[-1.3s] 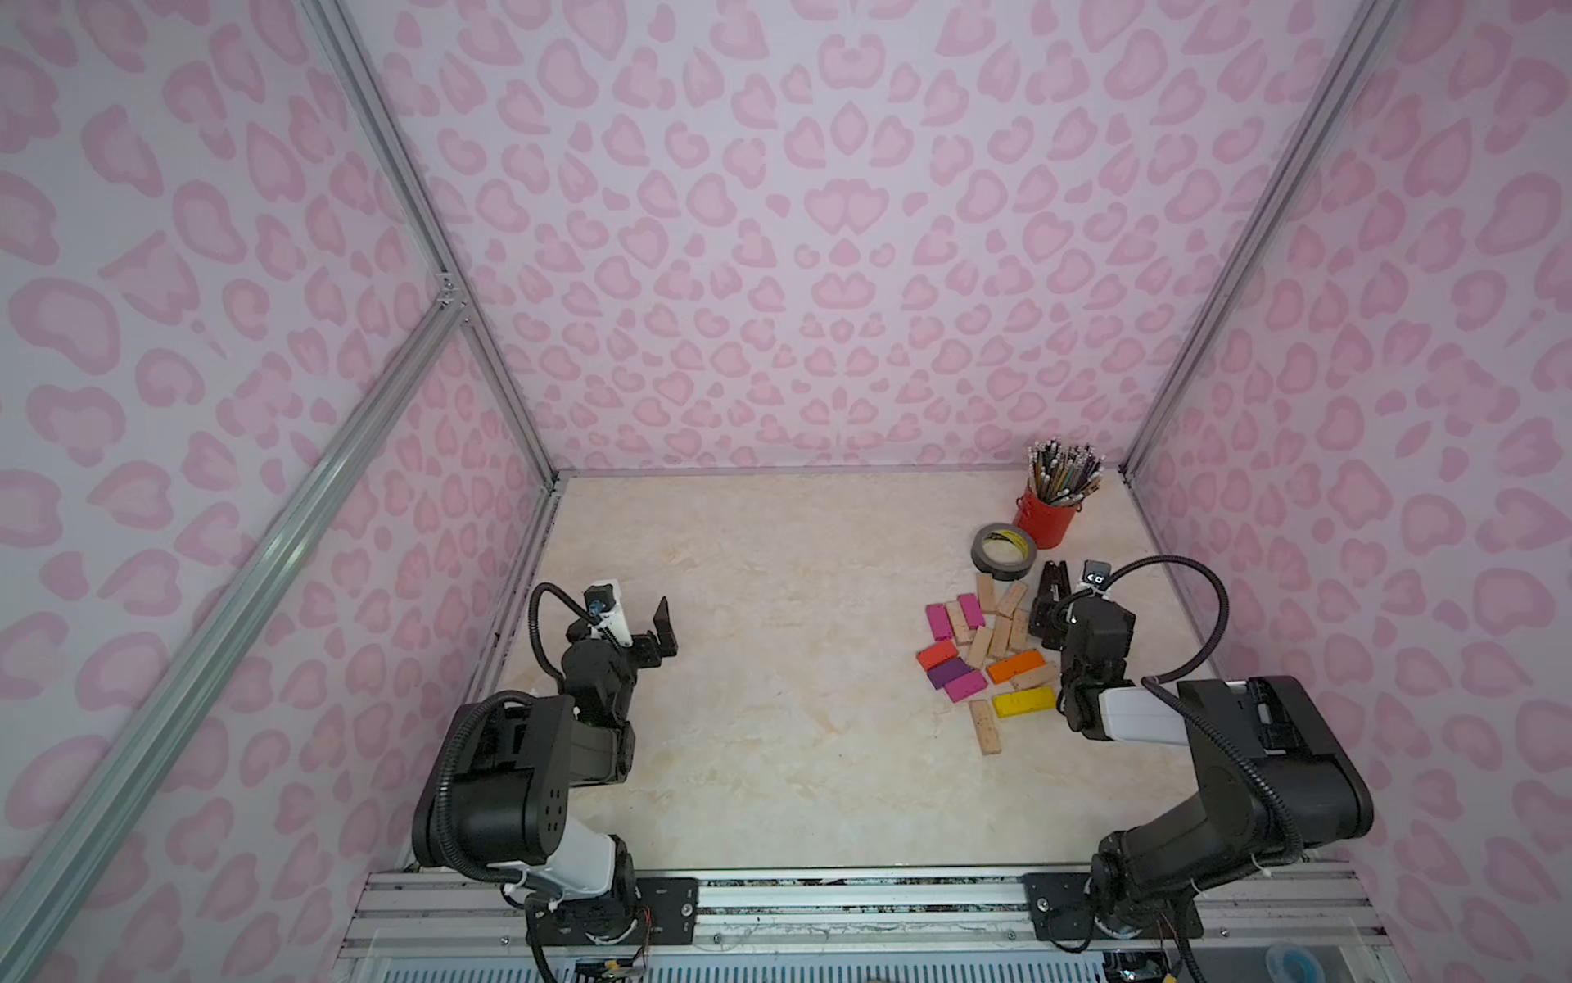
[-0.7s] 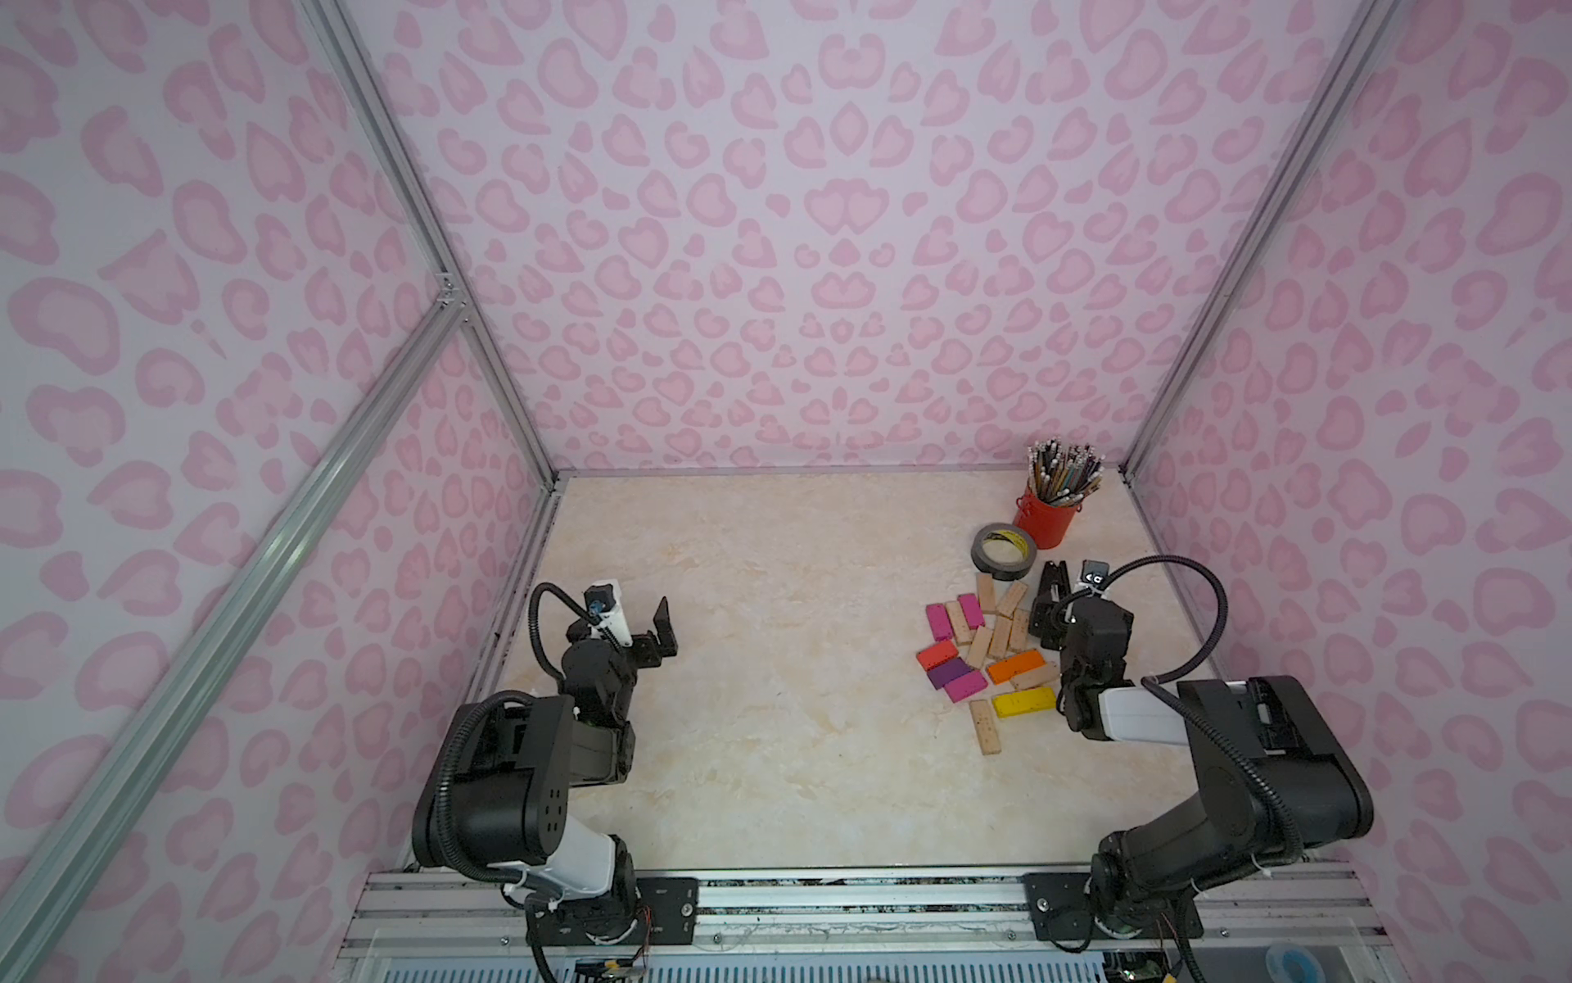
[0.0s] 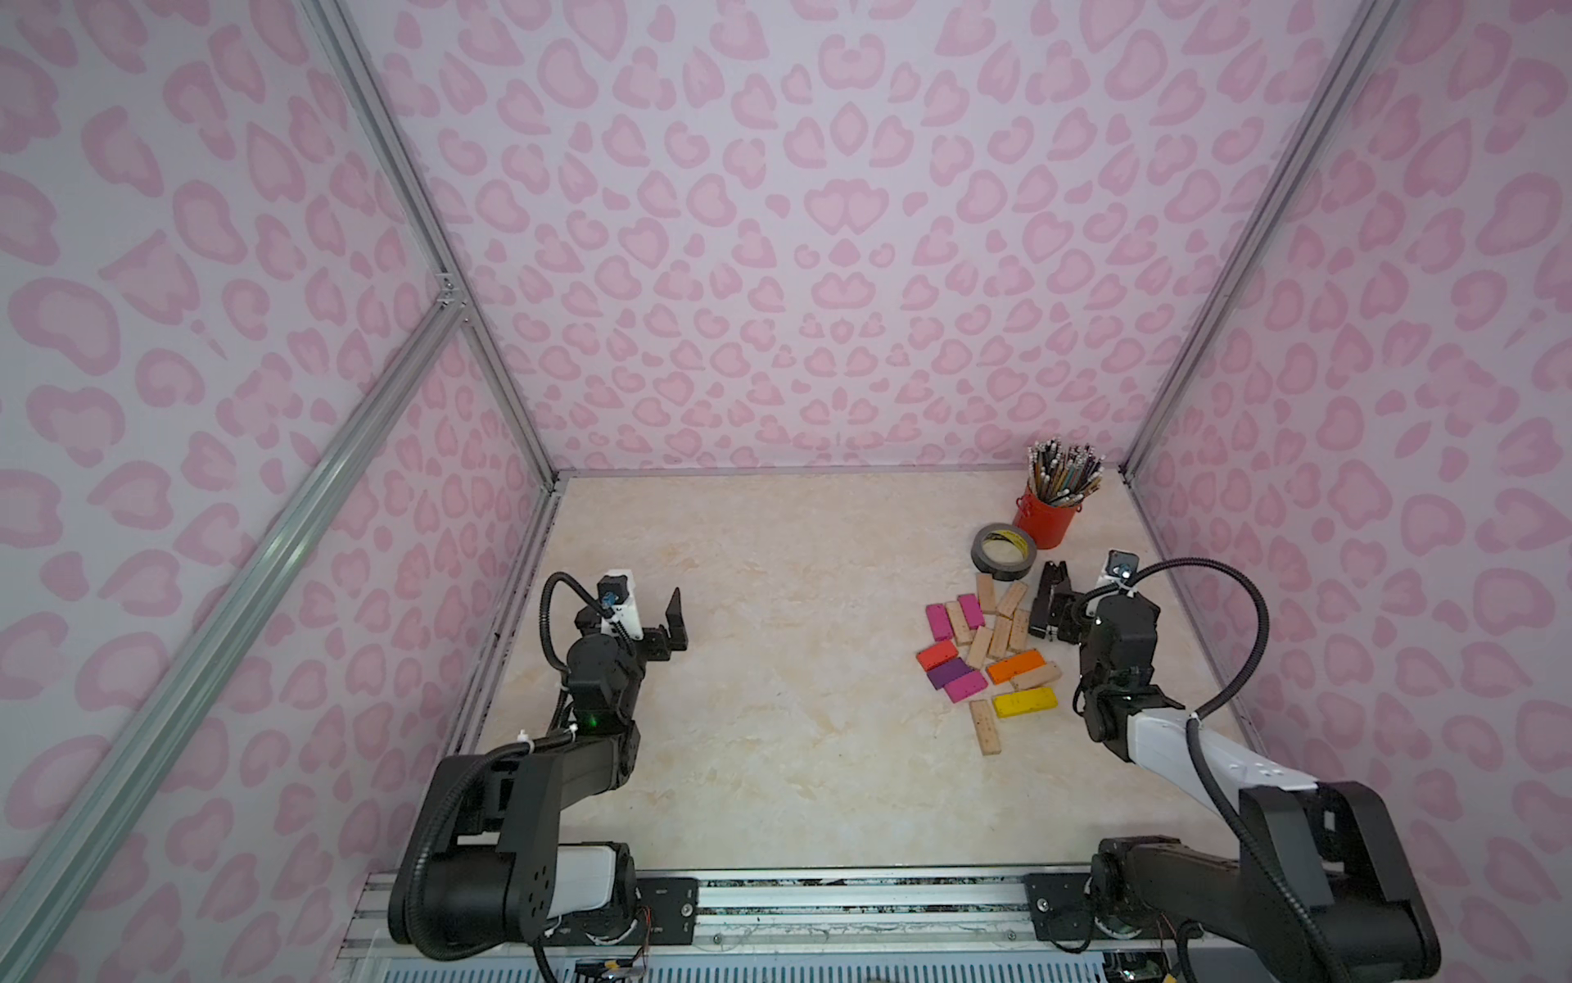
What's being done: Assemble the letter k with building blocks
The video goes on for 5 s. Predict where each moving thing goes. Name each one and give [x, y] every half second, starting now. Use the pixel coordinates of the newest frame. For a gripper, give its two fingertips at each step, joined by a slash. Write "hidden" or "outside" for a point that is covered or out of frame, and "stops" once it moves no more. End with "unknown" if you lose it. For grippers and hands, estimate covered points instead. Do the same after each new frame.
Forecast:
magenta block: [938, 619] [938, 619] [938, 619] [939, 621] [938, 624] [936, 624] [887, 620] [798, 604] [773, 600] stops
robot's left gripper: [618, 588]/[679, 590] [740, 541]/[798, 574] [866, 595]/[903, 646] [842, 597]/[883, 636] [838, 595]/[878, 634] [837, 595]/[876, 633] [801, 588]/[842, 614] [660, 589]/[707, 579] [670, 594]/[704, 583] [739, 572]/[770, 566] [756, 580]/[781, 578]
robot's right gripper: [1068, 580]/[1129, 592] [1018, 552]/[1075, 563] [954, 612]/[989, 611] [929, 623]/[956, 621] [927, 614]/[947, 612] [923, 623]/[941, 622] [886, 613]/[902, 615] [781, 593]/[795, 597] [779, 583]/[802, 589] [853, 598]/[887, 596] [876, 617]/[922, 607]

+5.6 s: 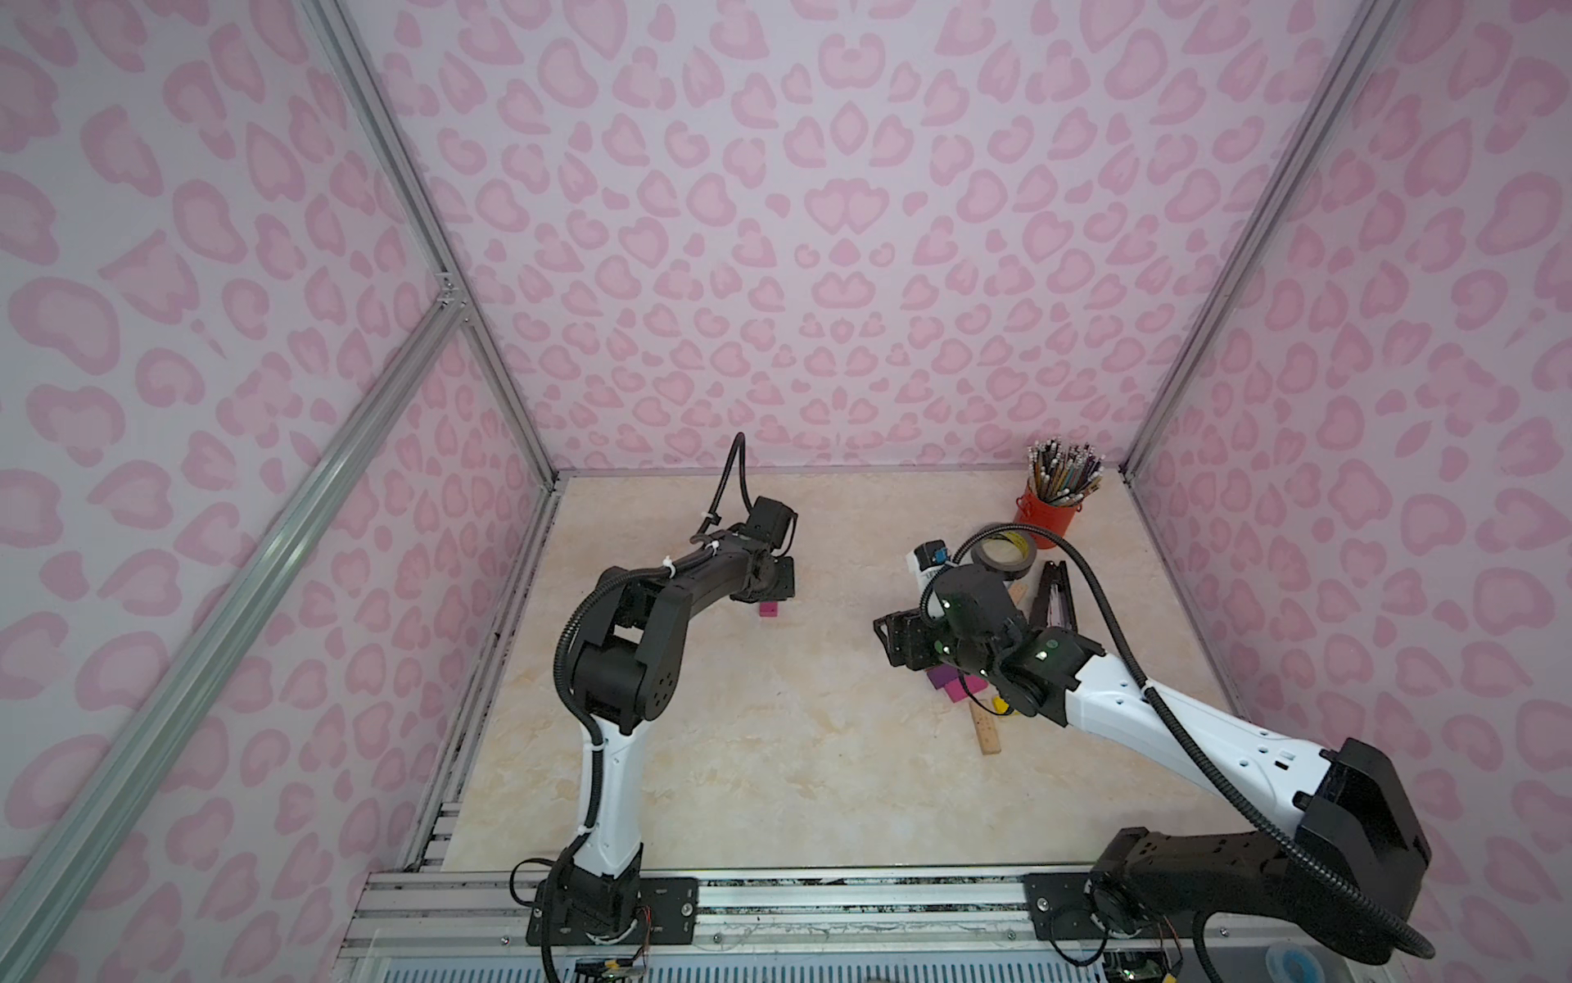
magenta block: [769, 600] [712, 560] [659, 548] [652, 557] [653, 560] hidden hidden [653, 560] stops
robot's left gripper: [767, 590]/[781, 590] [706, 548]/[721, 546] [645, 533]/[660, 532] [652, 548]/[666, 548] [652, 547]/[674, 546] [666, 514]/[703, 510] [827, 552]/[864, 569] [829, 599]/[873, 642] [822, 602]/[866, 646] [819, 600]/[863, 643] [789, 591]/[836, 623]
robot's right gripper: [874, 625]/[920, 614] [868, 619]/[919, 607] [866, 620]/[922, 606] [865, 620]/[920, 606] [868, 618]/[923, 605] [913, 606]/[970, 602] [972, 648]/[1021, 651] [966, 616]/[996, 618] [964, 607]/[986, 609] [970, 612]/[988, 614] [959, 590]/[974, 593]

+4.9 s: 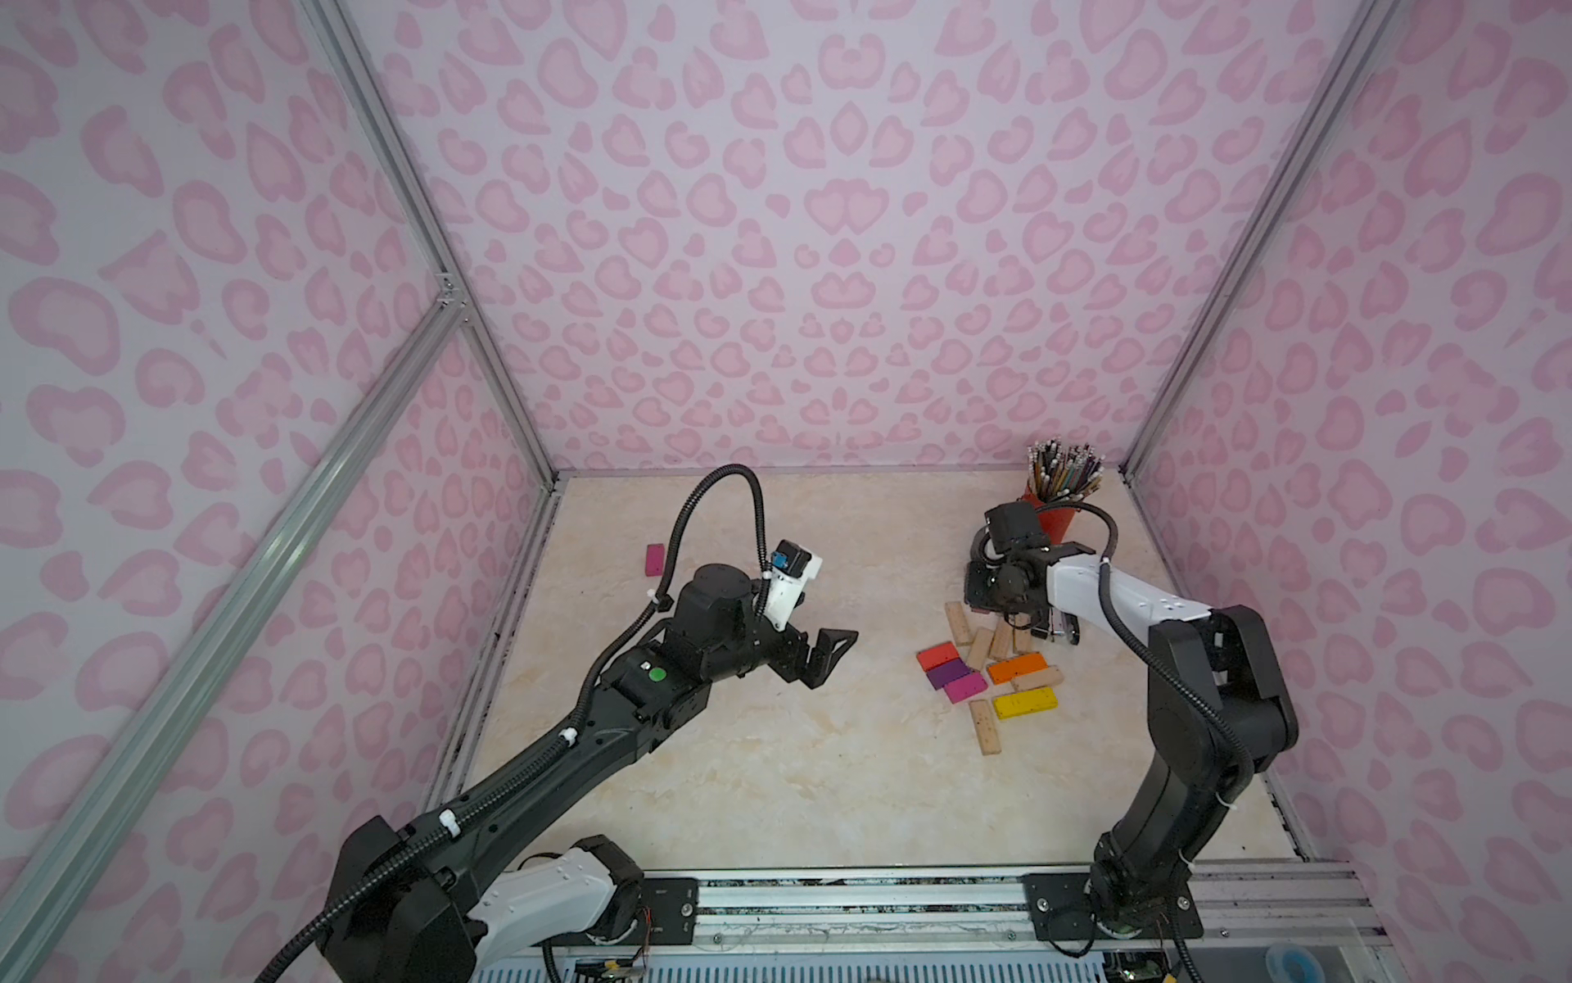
magenta block: hidden [862, 612] [793, 612] [752, 612] [752, 612] [752, 612] [751, 612] [750, 612] [738, 604] [700, 603] [660, 608]
robot's left gripper: [801, 598]/[847, 635] [700, 586]/[750, 585] [656, 616]/[707, 600] [659, 623]/[708, 607] [702, 604]/[736, 596] [724, 597]/[756, 595] [739, 600]/[769, 601] [746, 604]/[764, 604] [738, 596]/[752, 596] [661, 596]/[676, 595] [636, 601]/[651, 600]
robot's right gripper: [969, 594]/[984, 597] [851, 605]/[865, 608] [756, 612]/[770, 616] [748, 609]/[767, 615] [784, 603]/[807, 607] [834, 623]/[876, 615] [837, 622]/[882, 613] [843, 614]/[888, 607] [850, 604]/[902, 599] [868, 605]/[914, 600] [868, 602]/[912, 596]

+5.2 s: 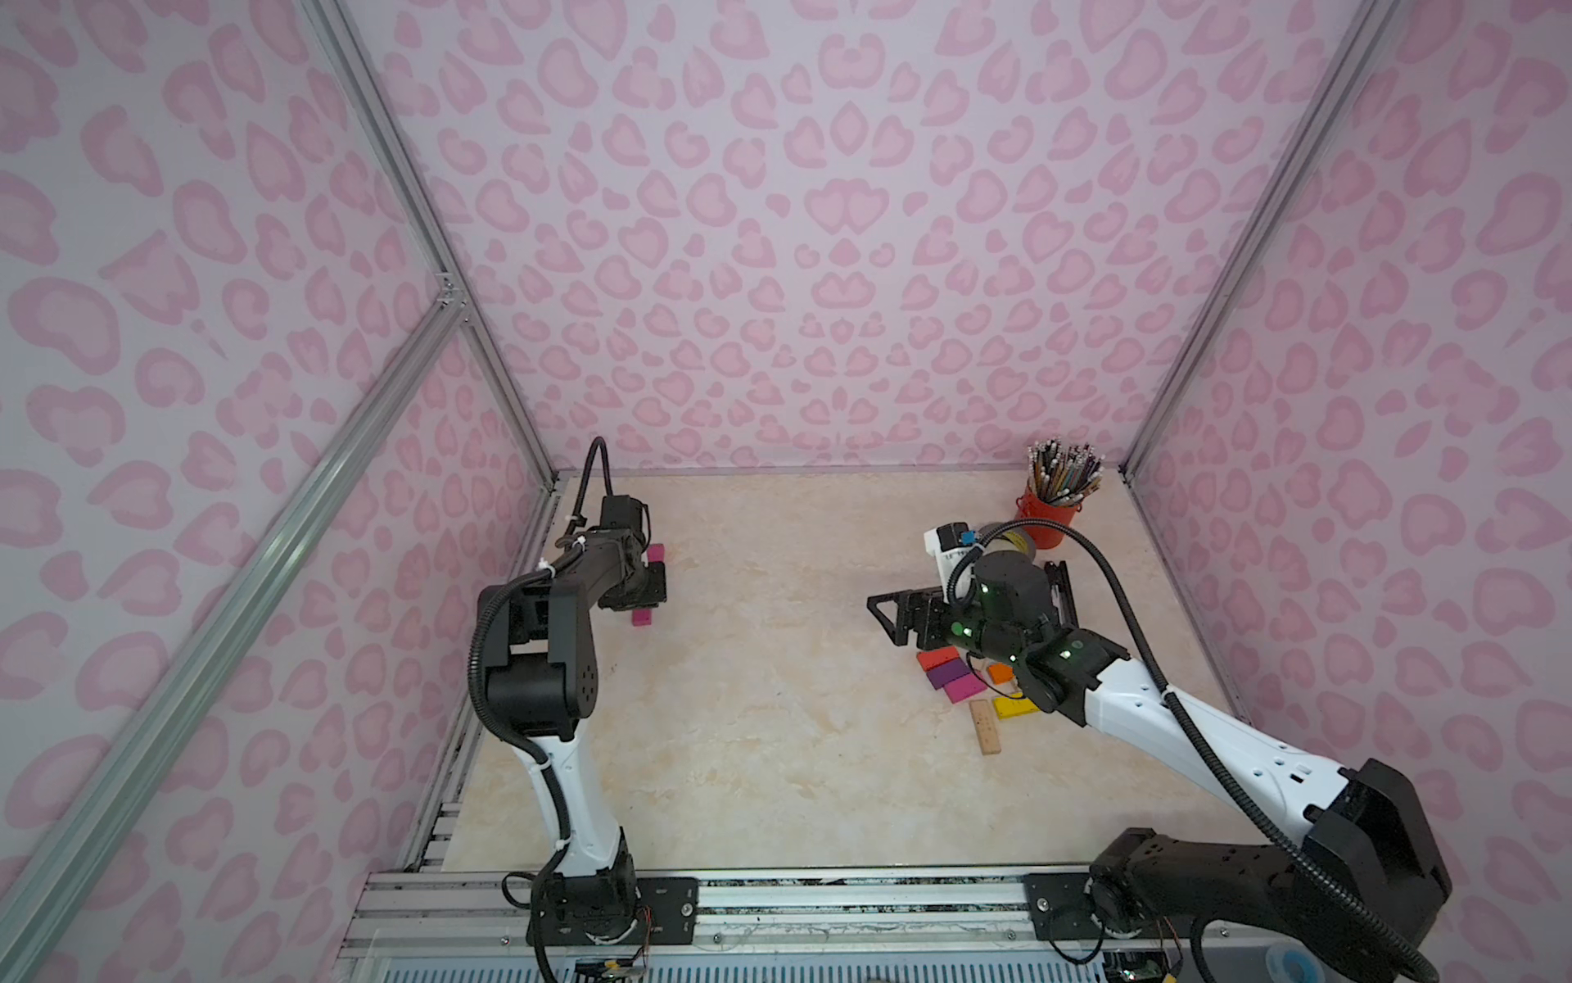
robot's left gripper: [637, 598]/[652, 596] [645, 583]/[659, 582] [645, 581]/[663, 579] [646, 581]/[663, 579] [646, 580]/[663, 579] [646, 580]/[663, 578] [638, 577]/[668, 574] [672, 533]/[709, 529] [799, 585]/[829, 618] [814, 599]/[839, 641] [805, 596]/[831, 636]
robot's right gripper: [869, 602]/[912, 595] [871, 603]/[915, 597] [873, 601]/[916, 597] [873, 602]/[916, 598] [873, 601]/[916, 598] [873, 601]/[916, 598] [875, 599]/[917, 597] [918, 589]/[968, 597] [961, 665]/[1009, 677] [956, 680]/[995, 691] [952, 683]/[992, 693]

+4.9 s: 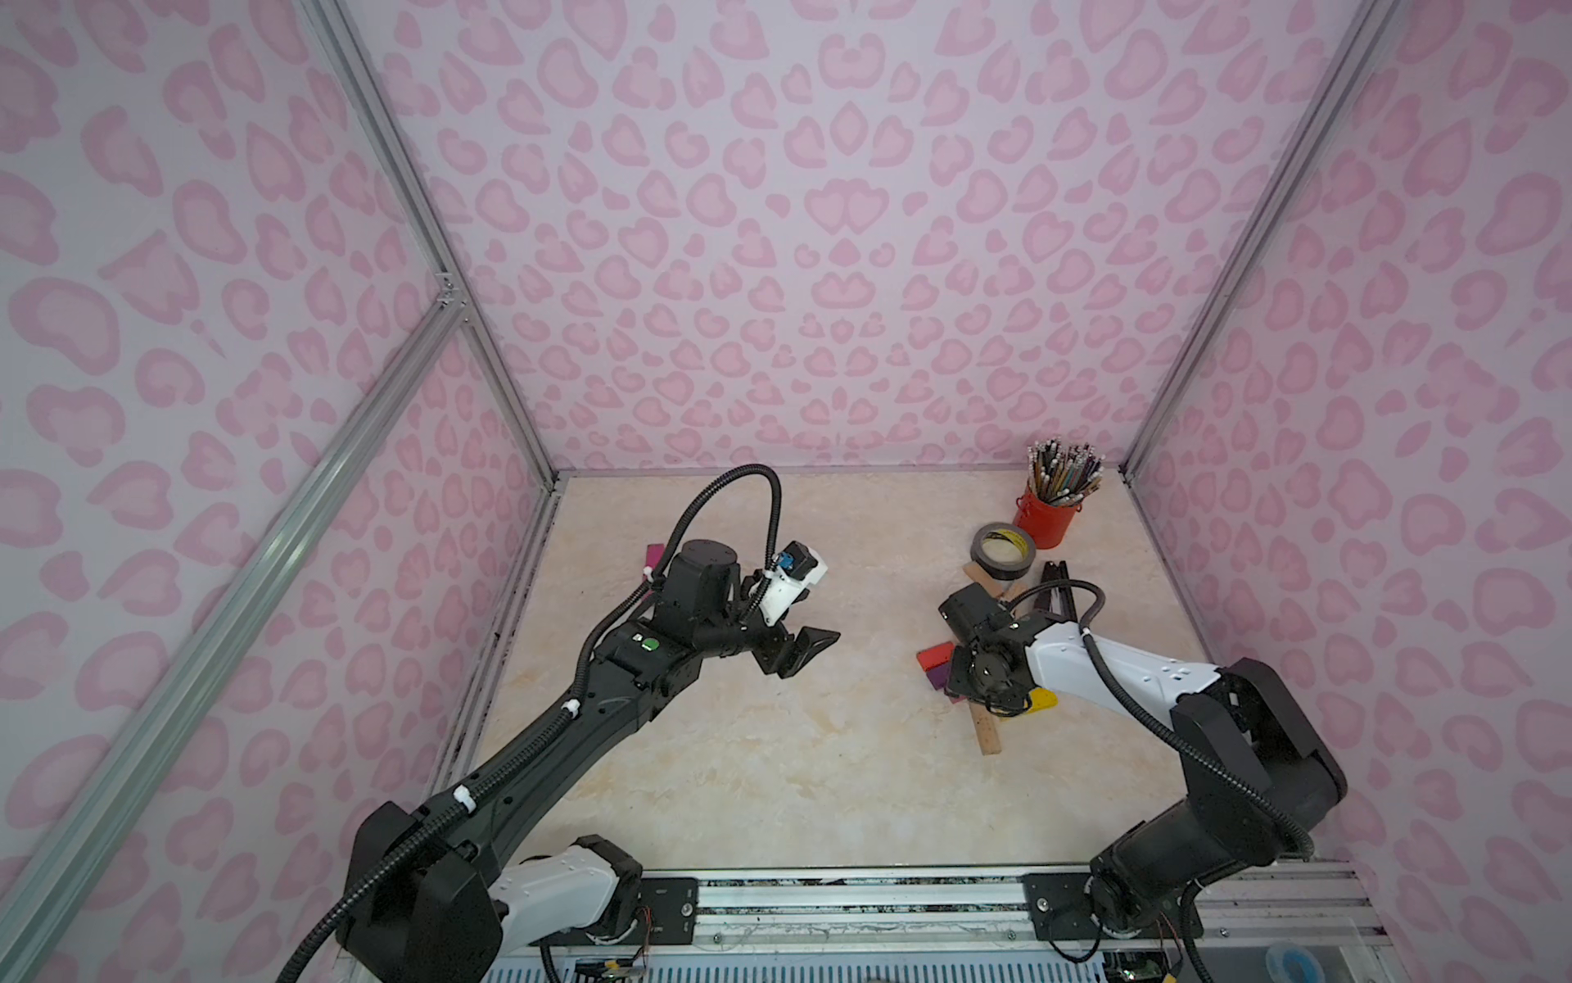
magenta block: [965, 686] [965, 692] [974, 700] hidden [774, 644] [748, 640] stops
robot's left gripper: [805, 596]/[831, 636] [805, 597]/[830, 637] [805, 600]/[830, 639] [785, 596]/[813, 635] [680, 573]/[724, 581] [620, 581]/[666, 569] [613, 585]/[654, 570] [625, 582]/[659, 572] [640, 582]/[668, 575] stops
robot's right gripper: [955, 685]/[993, 695] [951, 680]/[984, 689] [966, 693]/[991, 701] [943, 660]/[960, 664] [787, 638]/[803, 638] [735, 635]/[754, 638] [744, 623]/[770, 625] [804, 640]/[850, 624] stops

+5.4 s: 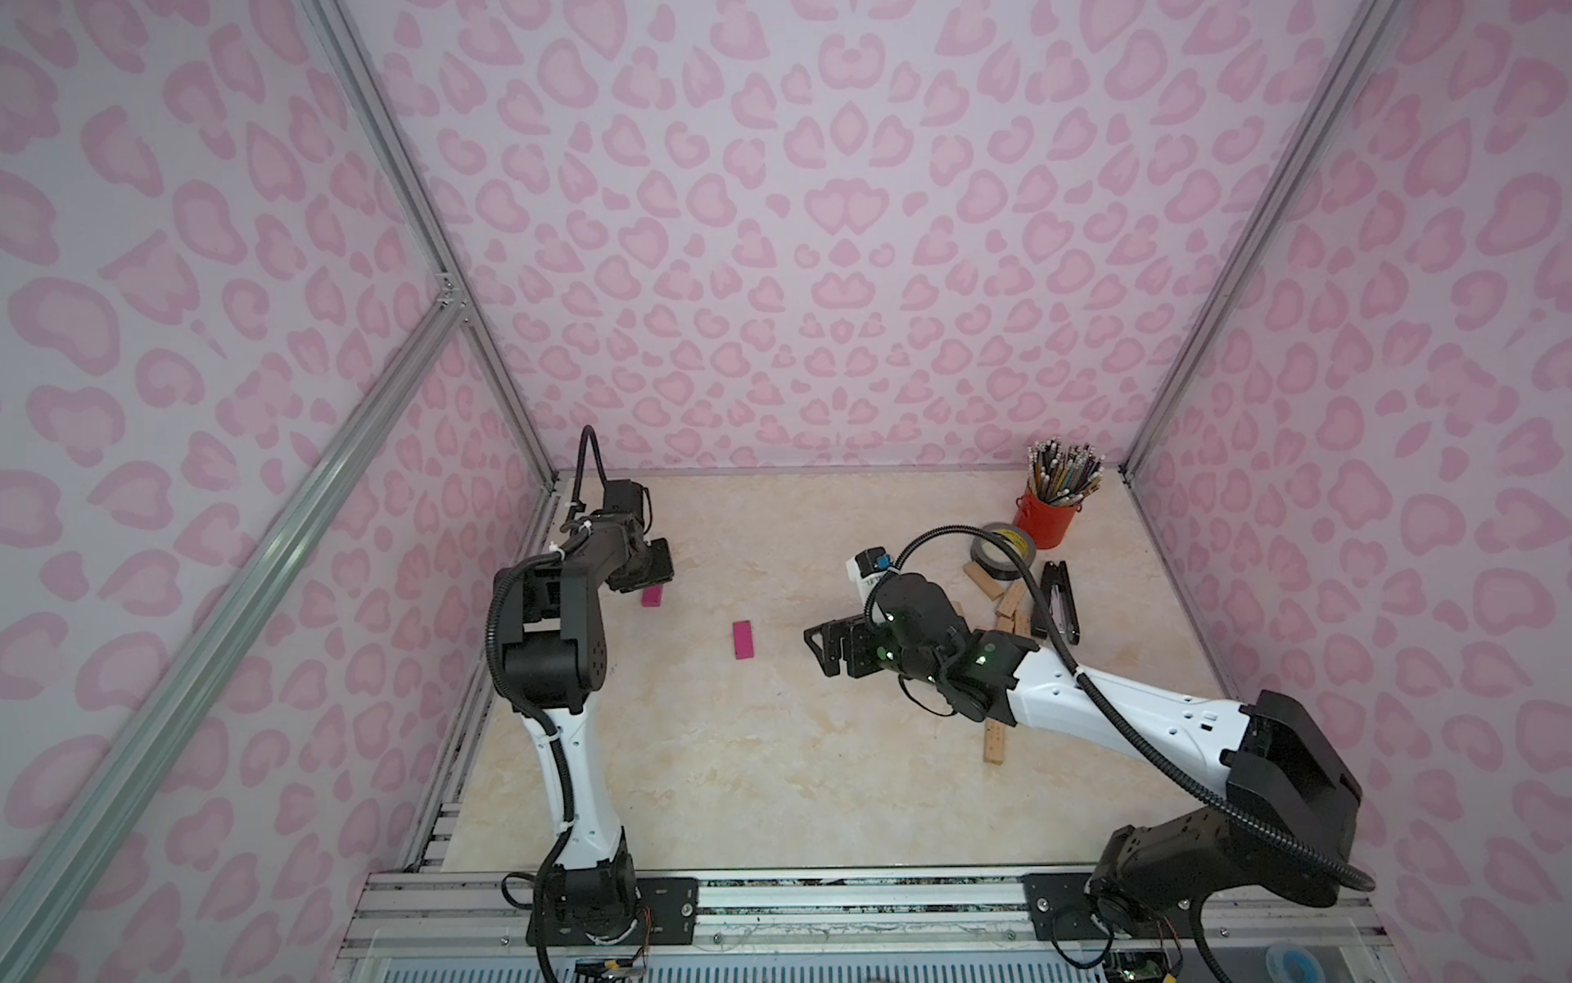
robot's left gripper: [645, 579]/[666, 574] [646, 577]/[665, 573] [641, 576]/[670, 571] [647, 588]/[675, 585] [645, 591]/[661, 589] [643, 587]/[658, 586] [644, 587]/[662, 585] [644, 587]/[663, 586] [640, 577]/[667, 573] [739, 605]/[769, 601] [739, 635]/[770, 632]
robot's right gripper: [805, 635]/[858, 621] [806, 634]/[859, 621] [804, 636]/[857, 623] [802, 633]/[854, 621] [805, 637]/[858, 625] [805, 637]/[857, 626] [804, 637]/[857, 626] [804, 638]/[856, 627] [809, 635]/[862, 624] [858, 624]/[911, 619] [863, 631]/[916, 626]

